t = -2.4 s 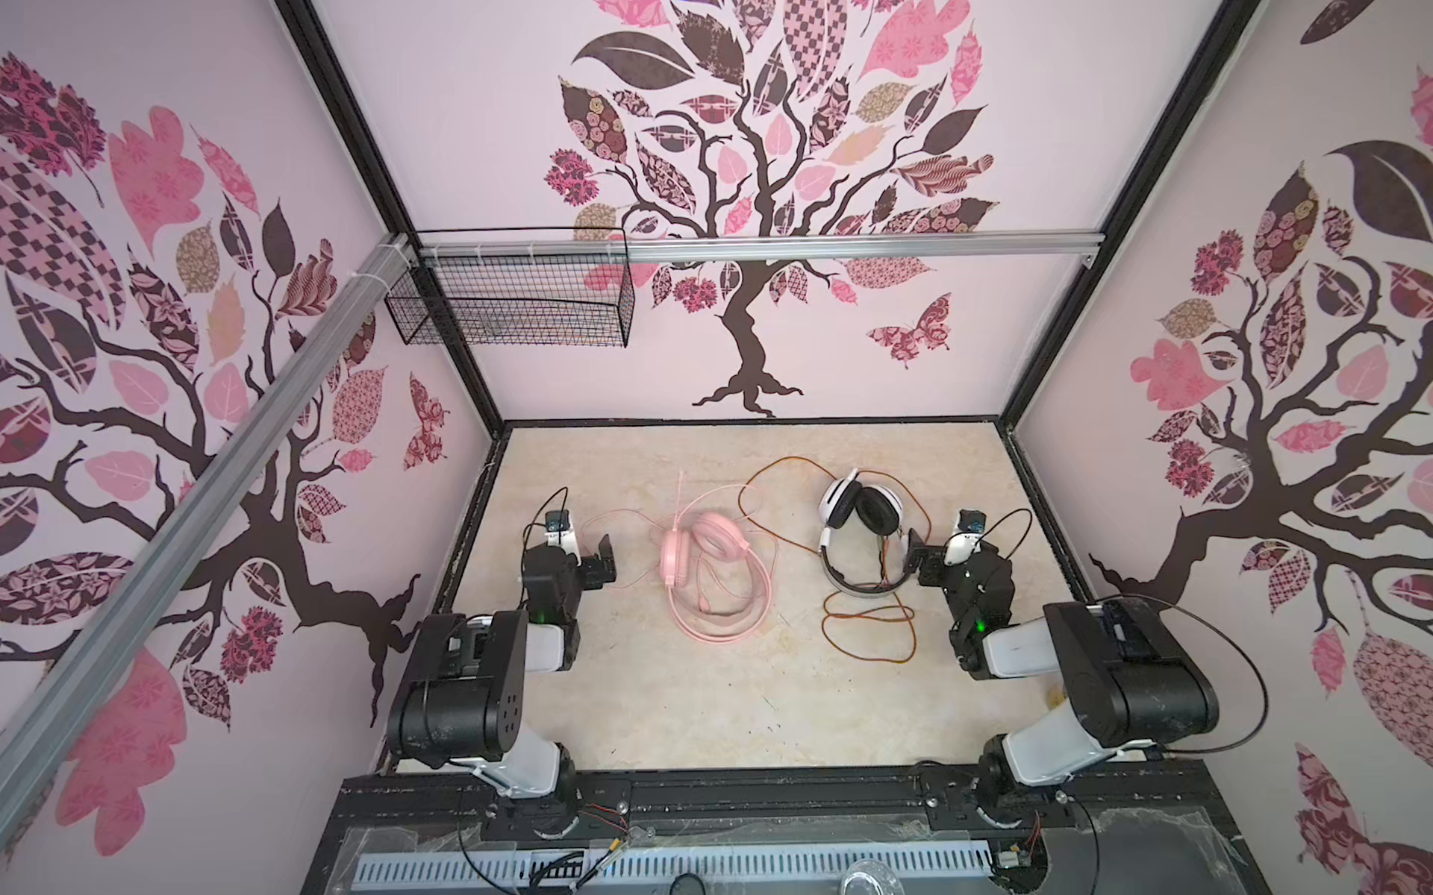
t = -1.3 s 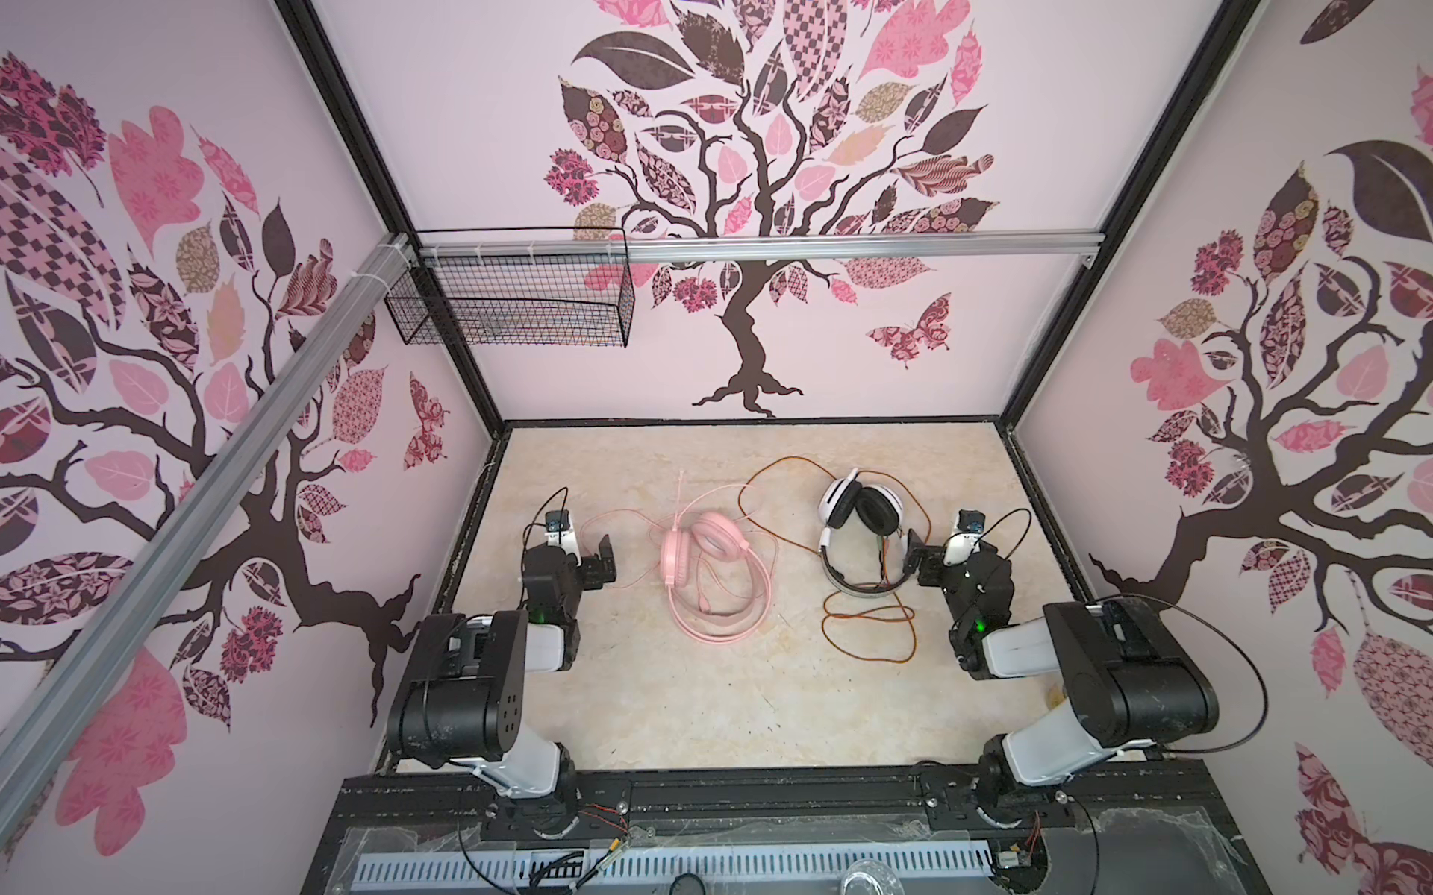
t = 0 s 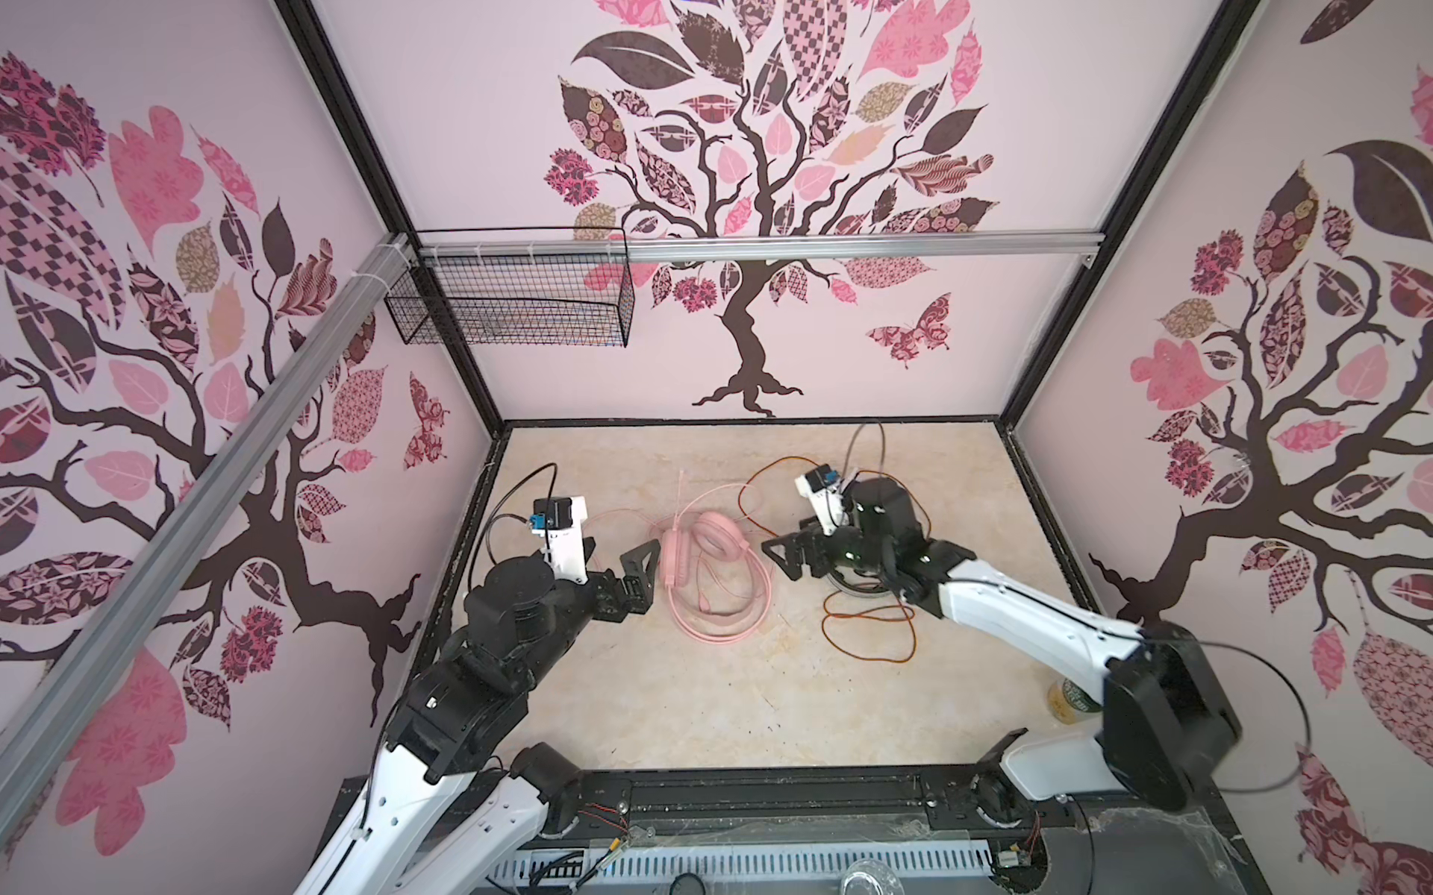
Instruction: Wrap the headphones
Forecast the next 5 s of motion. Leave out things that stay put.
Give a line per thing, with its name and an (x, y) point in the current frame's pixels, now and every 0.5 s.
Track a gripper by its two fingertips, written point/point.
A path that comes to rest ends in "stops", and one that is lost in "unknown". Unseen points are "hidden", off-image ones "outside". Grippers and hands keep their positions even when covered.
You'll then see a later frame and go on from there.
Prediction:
pink headphones with cable: (714, 571) (714, 571) (713, 571) (727, 564) (757, 548) (770, 544) (773, 544) (772, 543) (760, 542) (709, 547) (682, 536)
robot's left gripper: (600, 541)/(661, 546) (600, 549)/(658, 556) (603, 551)/(660, 559) (610, 553)/(667, 557) (670, 585)/(724, 572) (695, 602)/(741, 575) (702, 599)/(742, 575) (712, 594)/(740, 578) (718, 581)/(721, 580) (643, 570)/(646, 568) (617, 612)/(619, 611)
robot's right gripper: (763, 545)/(800, 524) (713, 528)/(742, 504) (701, 543)/(721, 525) (749, 538)/(764, 533) (800, 518)/(816, 521) (811, 526)/(827, 531) (810, 527)/(826, 532) (808, 527)/(823, 532) (795, 527)/(825, 535) (830, 545)/(866, 536) (796, 596)/(818, 597)

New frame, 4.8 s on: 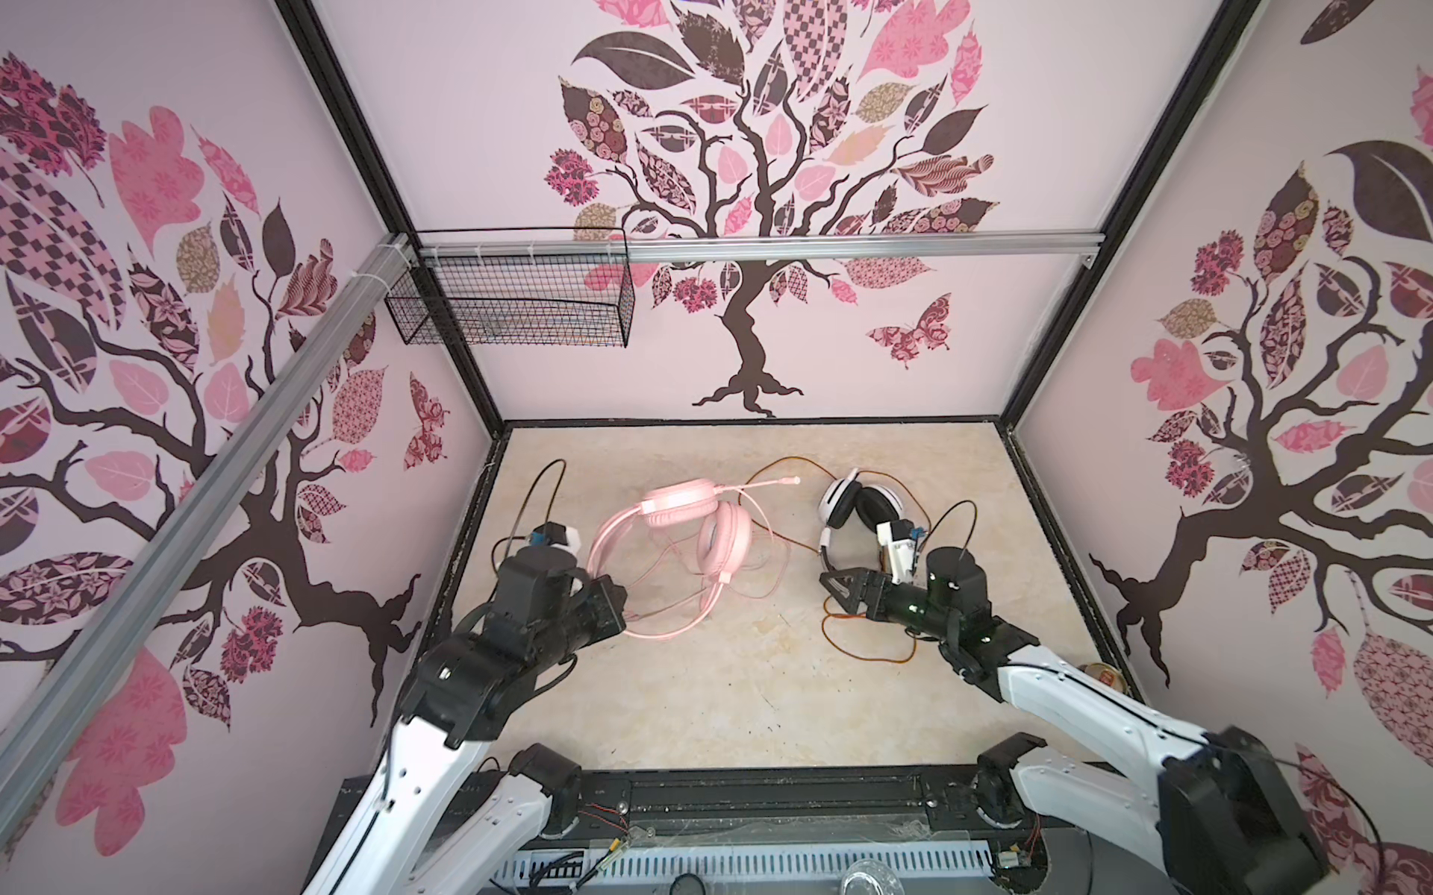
pink headphones with cable: (678, 550) (688, 514) (698, 477) (708, 441) (698, 431) (678, 452) (636, 491) (633, 520) (683, 554) (729, 594) (760, 617)
robot's left gripper: (623, 594)/(626, 593) (630, 611)/(633, 609) (662, 539)/(664, 537) (660, 491)/(662, 490) (658, 485)/(659, 483) (635, 497)/(636, 495) (602, 540)/(605, 539) (553, 551)/(555, 550) (618, 563)/(621, 563) (680, 595)/(683, 596) (707, 613)/(709, 613)
robot's right gripper: (821, 578)/(845, 582) (766, 611)/(784, 601) (747, 555)/(767, 549) (727, 527)/(743, 518) (717, 504)/(725, 500) (753, 558)/(756, 557) (784, 552)/(786, 551) (823, 551)/(825, 550) (810, 522)/(812, 519) (794, 529)/(796, 526) (758, 528)/(760, 525)

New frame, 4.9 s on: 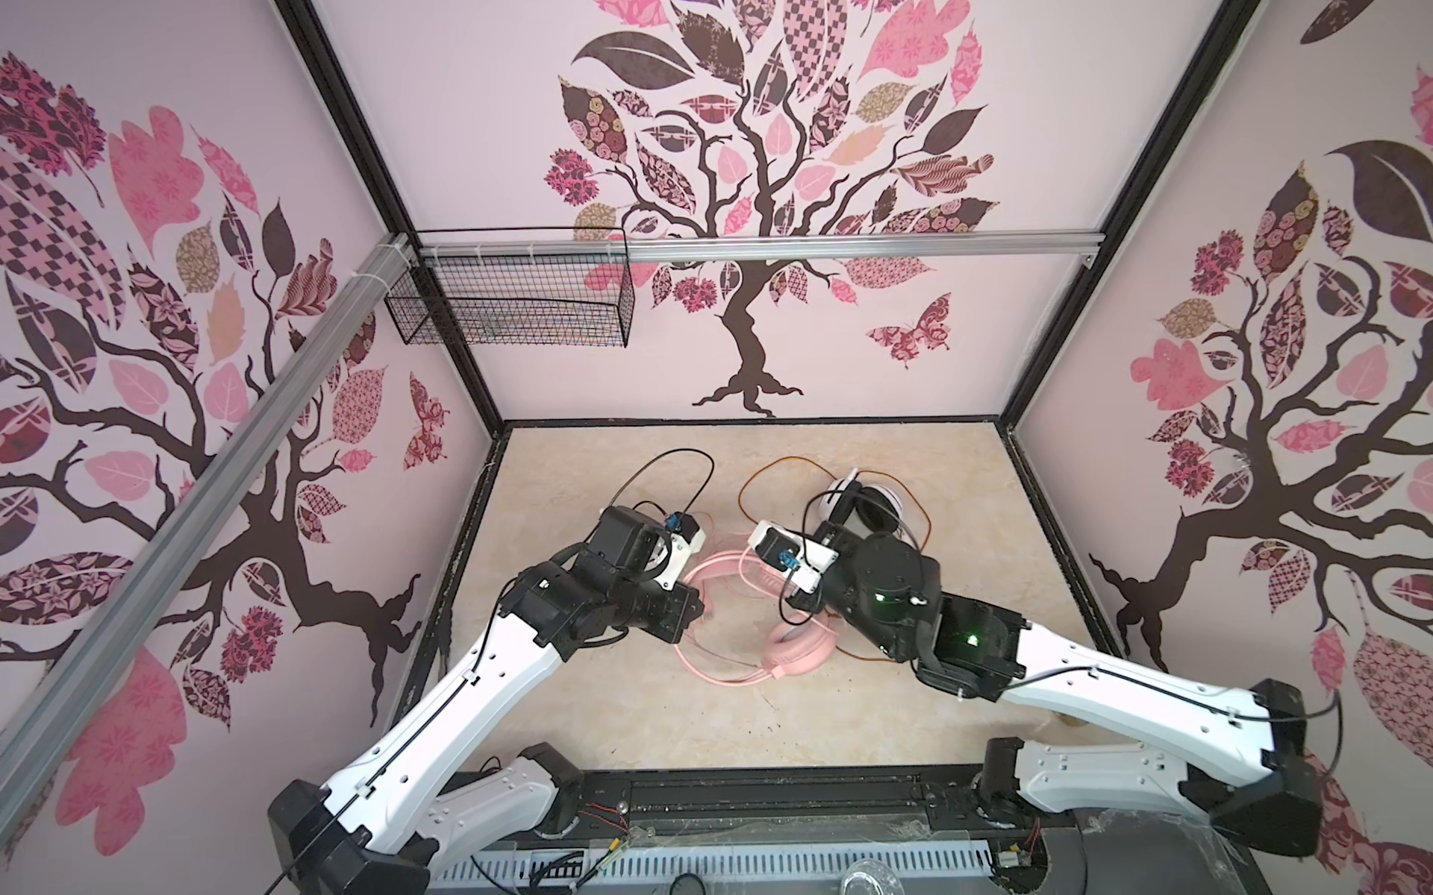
pink headphones with cable: (759, 615) (763, 625) (764, 629) (758, 594) (746, 506) (746, 480) (740, 458) (710, 452) (725, 470) (747, 486) (747, 510)
robot's left gripper: (701, 610)/(703, 611) (710, 620)/(712, 621) (708, 623)/(710, 624) (701, 589)/(703, 589) (686, 504)/(688, 504) (682, 475)/(684, 476) (680, 469)/(682, 469) (654, 464)/(656, 464) (674, 478)/(676, 478) (697, 499)/(698, 498) (698, 523)/(698, 523)
robot's right gripper: (771, 528)/(773, 525) (761, 512)/(764, 508) (779, 515)/(807, 483) (791, 542)/(826, 512) (789, 573)/(811, 562) (712, 586)/(724, 563) (687, 590)/(691, 579) (710, 649)/(711, 647) (743, 664)/(744, 662) (774, 632)/(775, 629) (822, 586)/(835, 577)

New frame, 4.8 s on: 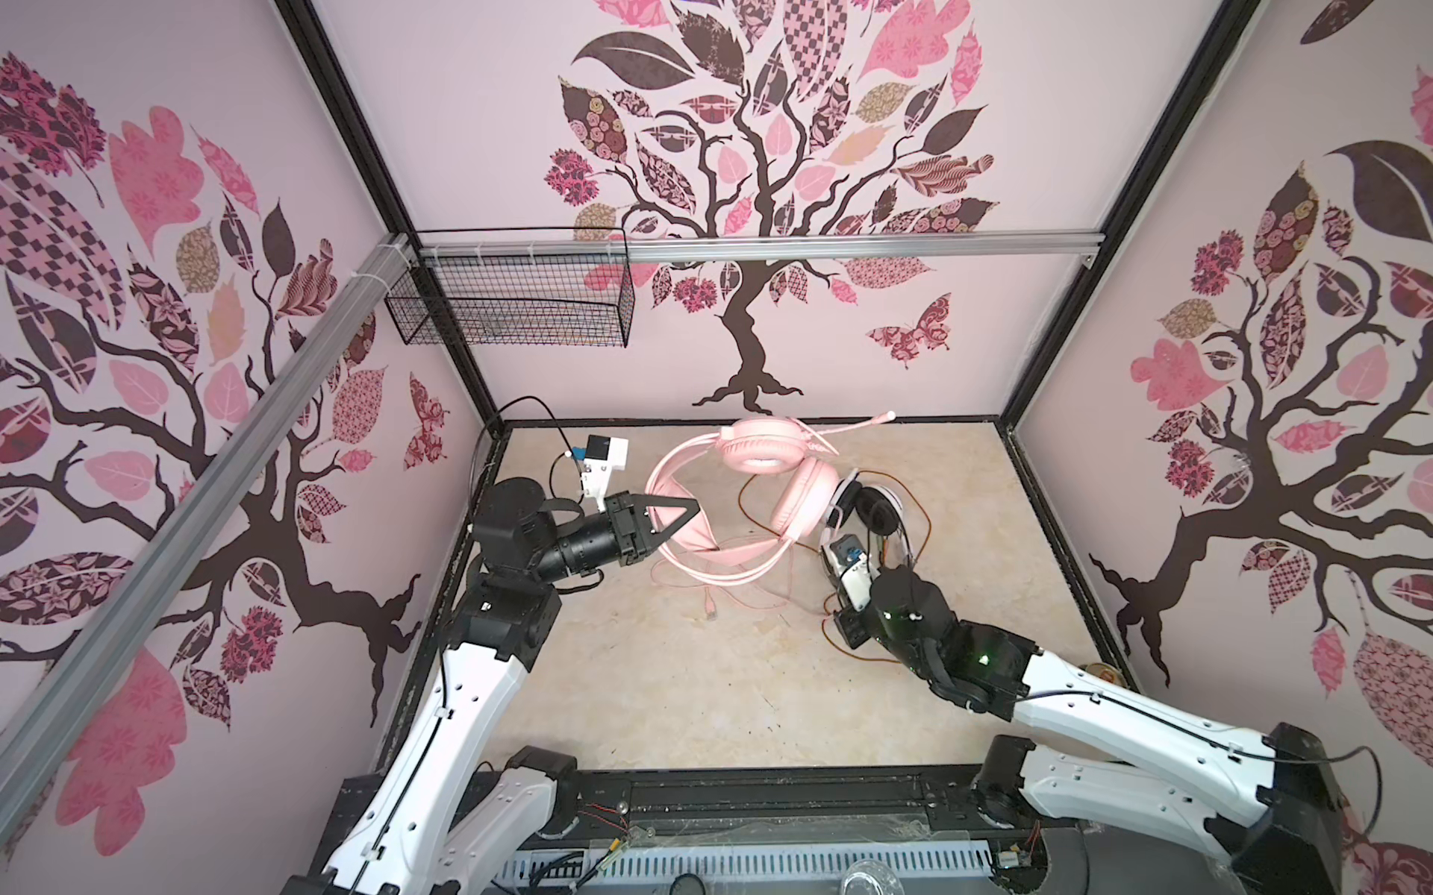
pink headphones with cable: (748, 492) (746, 537) (726, 583) (715, 609) (708, 610) (701, 615) (700, 619) (720, 620) (724, 612) (715, 581) (694, 598)
robot's left gripper: (699, 510)/(700, 510) (694, 547)/(695, 547) (680, 592)/(681, 592) (676, 619)/(677, 618) (644, 641)/(678, 624) (620, 661)/(675, 644) (633, 680)/(684, 658) (653, 670)/(670, 663) (661, 655)/(663, 654) (648, 603)/(650, 602) (608, 636)/(610, 635)
robot's right gripper: (830, 579)/(833, 577) (810, 596)/(837, 579) (833, 582)/(868, 564) (838, 601)/(873, 583) (840, 607)/(874, 588) (842, 610)/(873, 589) (842, 614)/(872, 592) (845, 613)/(875, 591) (853, 611)/(883, 593) (858, 608)/(891, 594) (821, 621)/(852, 601)

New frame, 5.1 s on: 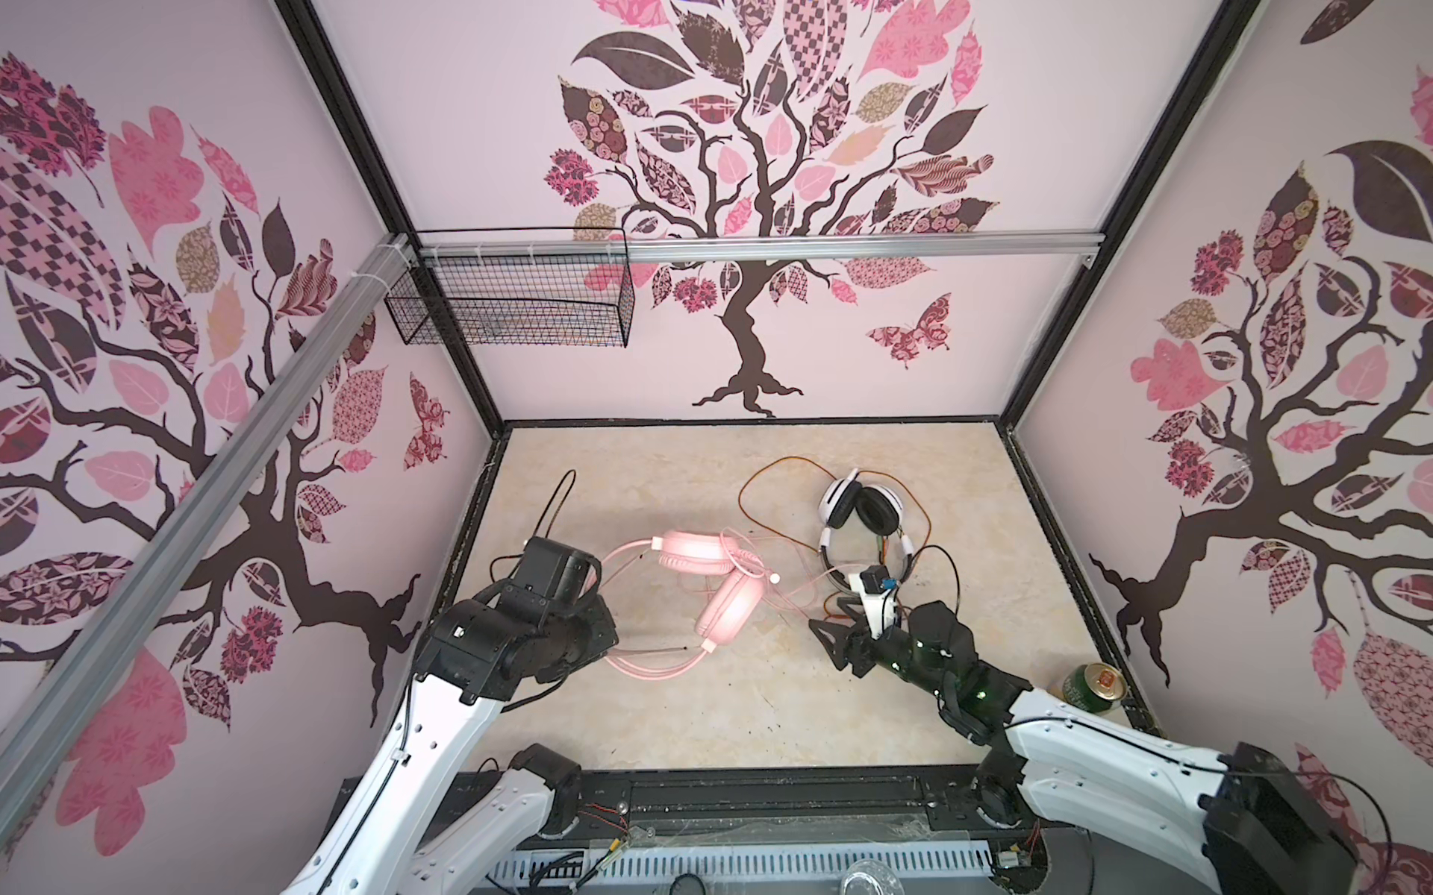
pink headphones with cable: (690, 602) (714, 611) (725, 615) (729, 615) (738, 623) (755, 646) (767, 648) (770, 640) (756, 589) (771, 561) (777, 555)
robot's left gripper: (603, 636)/(606, 635) (634, 633)/(636, 633) (649, 636)/(652, 636) (653, 636)/(655, 636) (656, 641)/(658, 640) (675, 653)/(678, 653) (690, 659)/(692, 659) (691, 635)/(693, 635) (668, 583)/(670, 583) (692, 564)/(694, 563) (700, 567)/(702, 567)
robot's right gripper: (809, 624)/(836, 603) (791, 582)/(814, 554) (788, 588)/(804, 558) (784, 606)/(795, 585) (787, 551)/(788, 549) (764, 527)/(765, 524) (739, 538)/(740, 536) (748, 578)/(765, 545) (800, 551)/(834, 525) (787, 565)/(814, 540) (769, 544)/(777, 532)

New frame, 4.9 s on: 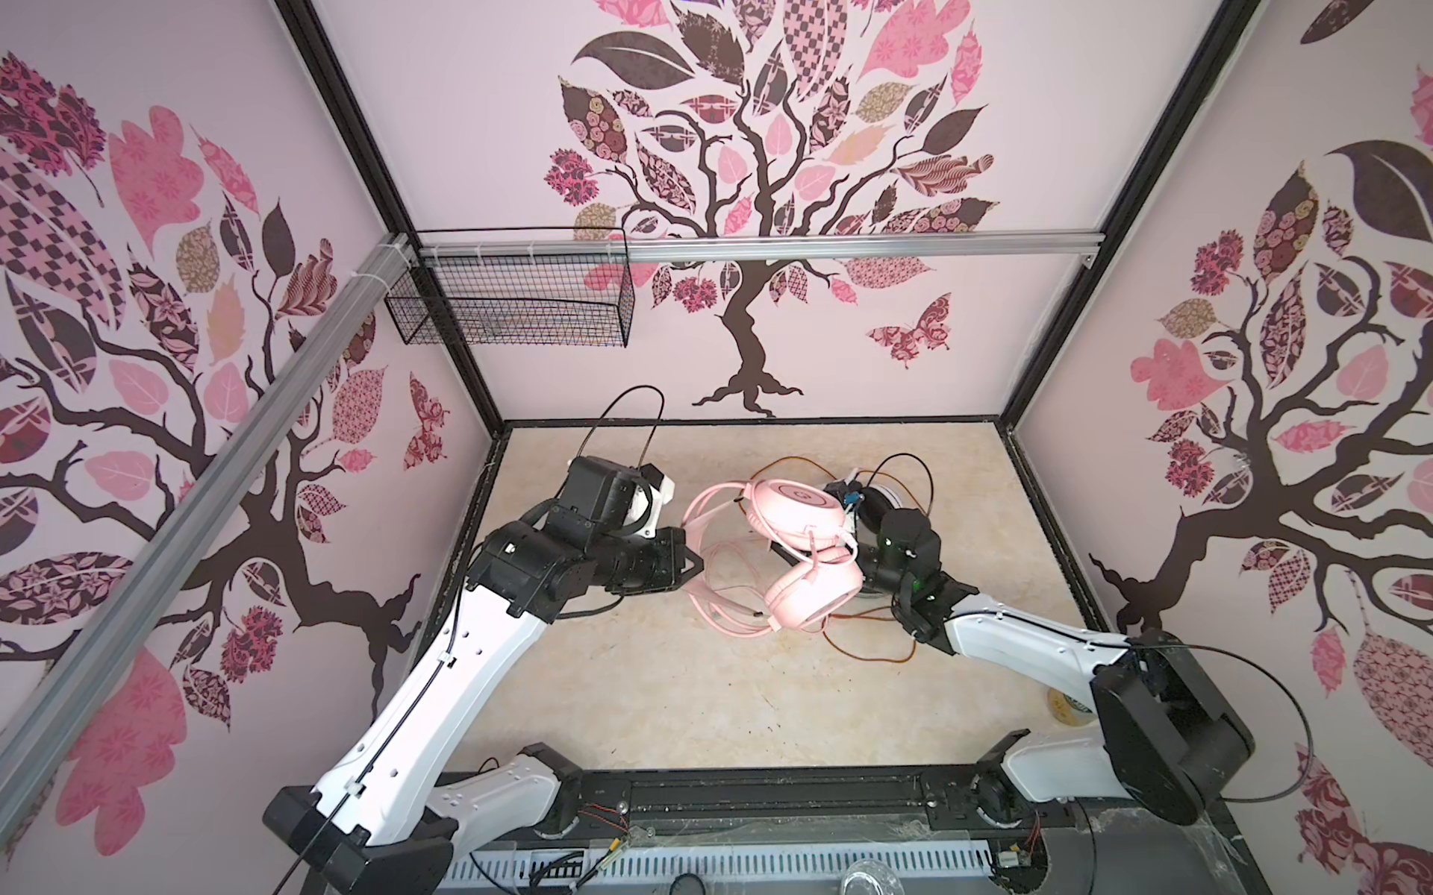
pink headphones with cable: (777, 555) (777, 555) (777, 555) (779, 557) (776, 560) (769, 559) (759, 544) (739, 520) (728, 510) (747, 525) (746, 512)
robot's left gripper: (700, 567)/(702, 567) (700, 567)/(702, 567) (700, 570)/(702, 569) (701, 571)/(703, 571) (704, 572)/(706, 571) (682, 572)/(684, 572) (679, 539)/(681, 539) (644, 523)/(646, 523) (651, 523)/(653, 522) (667, 534)/(669, 533) (664, 522)/(666, 521)
robot's right gripper: (771, 543)/(778, 533) (772, 566)/(782, 544) (769, 557)/(777, 532) (763, 523)/(763, 521) (751, 504)/(752, 501) (786, 576)/(803, 551) (811, 597)/(838, 578) (827, 590)/(857, 573) (830, 586)/(860, 570) (813, 605)/(838, 588) (761, 568)/(784, 547)

